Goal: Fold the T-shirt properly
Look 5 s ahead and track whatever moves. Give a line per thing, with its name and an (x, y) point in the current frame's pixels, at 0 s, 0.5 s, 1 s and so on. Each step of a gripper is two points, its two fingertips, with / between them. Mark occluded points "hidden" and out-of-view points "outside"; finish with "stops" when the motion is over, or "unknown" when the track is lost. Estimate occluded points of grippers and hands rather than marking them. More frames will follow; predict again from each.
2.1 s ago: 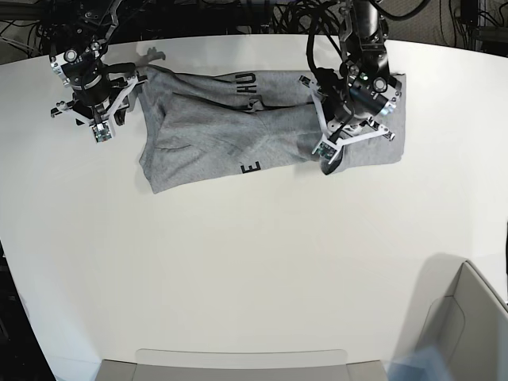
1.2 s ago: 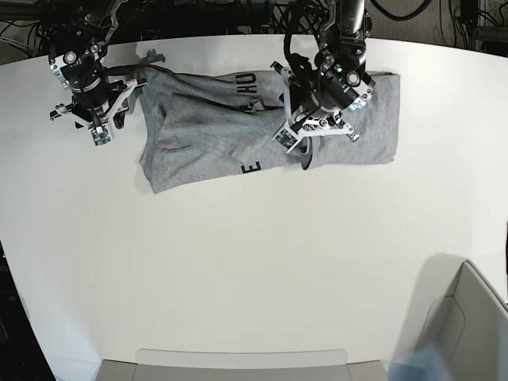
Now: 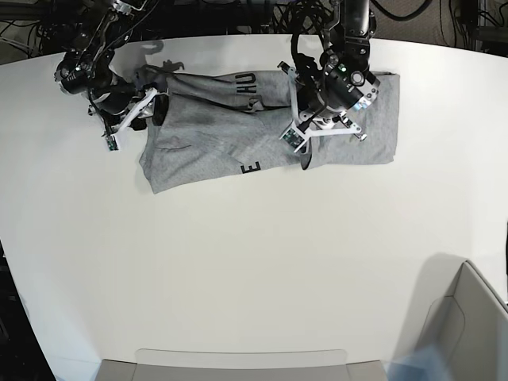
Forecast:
grey printed T-shirt: (264, 124) (264, 124) (267, 124) (275, 122) (222, 134) (220, 142) (252, 143) (257, 137) (262, 136) (267, 133) (268, 132)
robot's left gripper: (307, 110)/(305, 107) (309, 110)/(306, 107) (308, 107)/(305, 103) (308, 105)/(305, 102) (322, 109)/(318, 106) (392, 108)/(388, 106) (406, 102)/(402, 100) (404, 96)/(400, 93) stops
robot's right gripper: (162, 122)/(143, 124) (146, 126)/(131, 125) (185, 137)/(171, 137) (206, 127)/(202, 128) (136, 148)/(132, 149) (172, 164)/(167, 167) (254, 158)/(248, 161) (273, 142)/(266, 145) (314, 150)/(293, 163) (336, 171)/(313, 185) (296, 107)/(273, 119)

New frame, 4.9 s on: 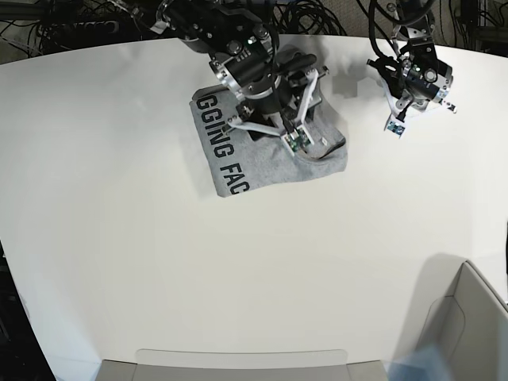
grey printed T-shirt: (267, 132) (275, 135) (275, 135) (275, 136) (274, 142) (278, 167) (302, 188) (302, 188) (307, 188) (310, 188) (317, 192)
robot's left gripper: (403, 92)/(399, 90) (402, 92)/(398, 90) (401, 92)/(398, 90) (327, 98)/(326, 97) (288, 71)/(287, 71) (290, 113)/(290, 113) (361, 182)/(361, 181) (319, 180)/(318, 180) (330, 146)/(329, 145) (320, 184)/(320, 183) (266, 170)/(266, 170)
robot's right gripper: (299, 118)/(276, 130) (315, 108)/(295, 121) (316, 150)/(293, 163) (195, 185)/(195, 186) (185, 168)/(185, 168) (206, 143)/(206, 143) (259, 115)/(259, 115) (192, 181)/(192, 181) (251, 165)/(251, 165) (185, 173)/(185, 173) (169, 136)/(168, 137)

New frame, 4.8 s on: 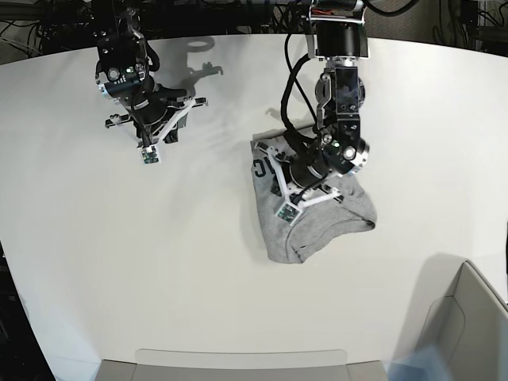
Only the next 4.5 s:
grey printed T-shirt: (310, 188) (329, 198) (376, 193) (413, 189) stops
robot's left gripper: (278, 187)/(278, 187) (299, 164)/(298, 163) (375, 164)/(374, 164) (409, 215)/(409, 214) (437, 107)/(436, 107) (422, 34)/(422, 34) outside outside outside outside
robot's right gripper: (169, 141)/(169, 141) (169, 137)/(169, 137) (171, 146)/(171, 146) (168, 163)/(168, 163) (175, 89)/(175, 89) (162, 13)/(161, 13) outside outside outside (114, 27)/(113, 27)

